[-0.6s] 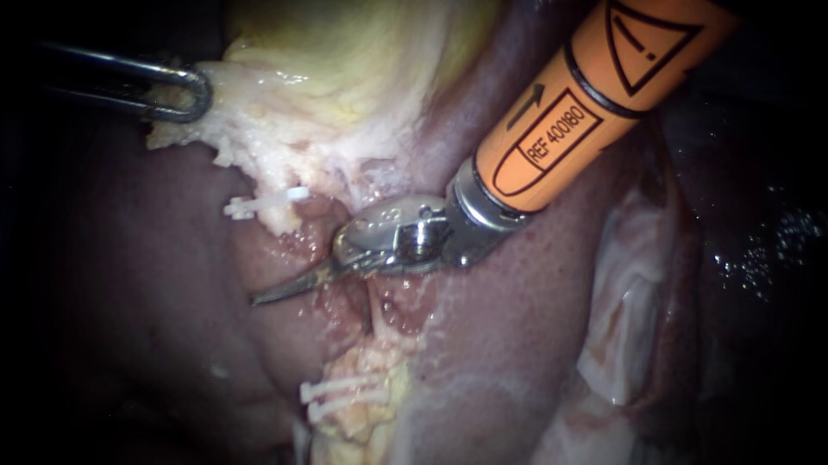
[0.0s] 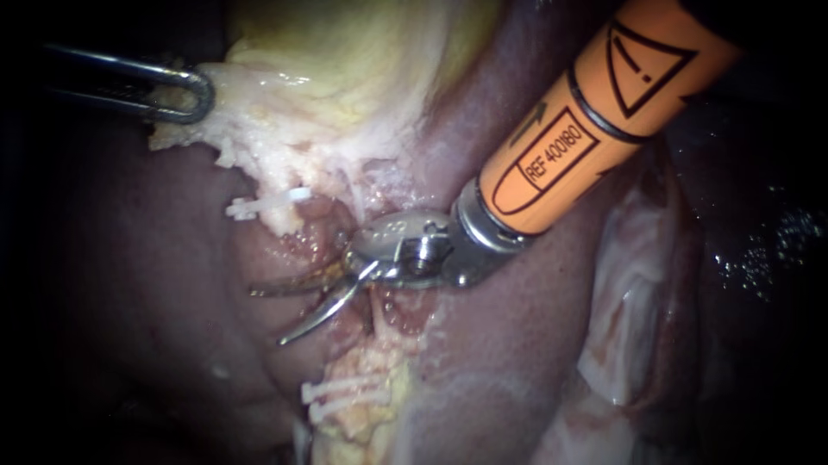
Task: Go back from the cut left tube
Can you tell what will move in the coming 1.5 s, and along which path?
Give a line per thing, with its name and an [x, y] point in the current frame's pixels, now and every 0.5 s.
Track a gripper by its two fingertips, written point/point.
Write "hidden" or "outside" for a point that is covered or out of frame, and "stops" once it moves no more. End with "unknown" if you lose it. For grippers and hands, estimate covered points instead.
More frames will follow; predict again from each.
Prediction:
yellow-green gallbladder: [345, 78] [348, 79] [362, 84] [373, 88]
left gripper: [212, 97]/[208, 105] [216, 98]/[212, 106] [254, 113]/[250, 122] [285, 125]/[281, 134]
right gripper: [248, 292]/[281, 342] [379, 275]/[388, 345] [453, 251]/[457, 323] [512, 231]/[512, 305]

